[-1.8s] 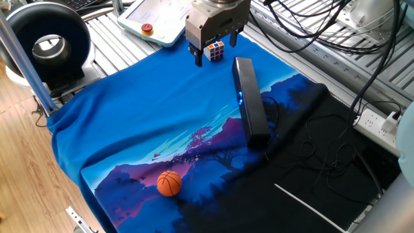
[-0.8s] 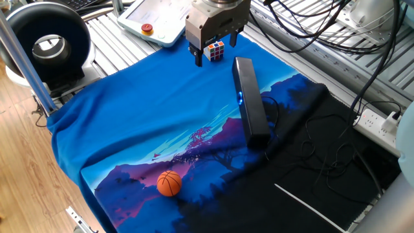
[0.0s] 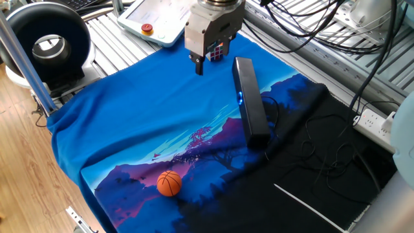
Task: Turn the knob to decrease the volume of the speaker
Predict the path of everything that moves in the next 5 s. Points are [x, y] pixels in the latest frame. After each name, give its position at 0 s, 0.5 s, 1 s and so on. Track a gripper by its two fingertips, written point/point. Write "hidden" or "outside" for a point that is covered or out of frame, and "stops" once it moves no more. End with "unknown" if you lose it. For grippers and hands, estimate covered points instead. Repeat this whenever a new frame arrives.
gripper: [213, 64]/[214, 63] [215, 67]/[217, 66] [223, 72]/[225, 71] [226, 78]/[228, 76] [226, 79]/[227, 77] [221, 78]/[222, 76] [224, 82]/[225, 80] [231, 78]/[232, 75] [235, 79]/[236, 77] [231, 73]/[231, 71] [222, 73]/[223, 69]

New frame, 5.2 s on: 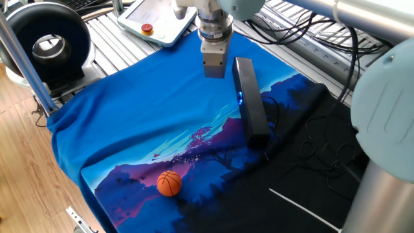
gripper: [221, 76]/[222, 70] [215, 88]/[220, 72] [211, 100]/[220, 72] [211, 105]/[220, 85] [212, 105]/[222, 86] [217, 104]/[226, 84] [219, 104]/[223, 84] [225, 101]/[226, 81] [229, 103]/[232, 85] [231, 106]/[236, 90] [230, 110]/[235, 94]

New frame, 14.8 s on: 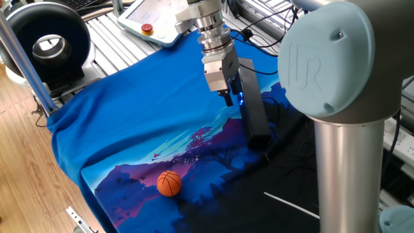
gripper: [231, 106]/[237, 95] [230, 107]/[236, 96] [230, 108]/[236, 97] [228, 110]/[234, 99] [227, 108]/[233, 98] [224, 100]/[232, 88] [222, 102]/[233, 90] [226, 103]/[239, 92] [226, 105]/[239, 93] [225, 107]/[238, 96] [224, 108]/[238, 97]

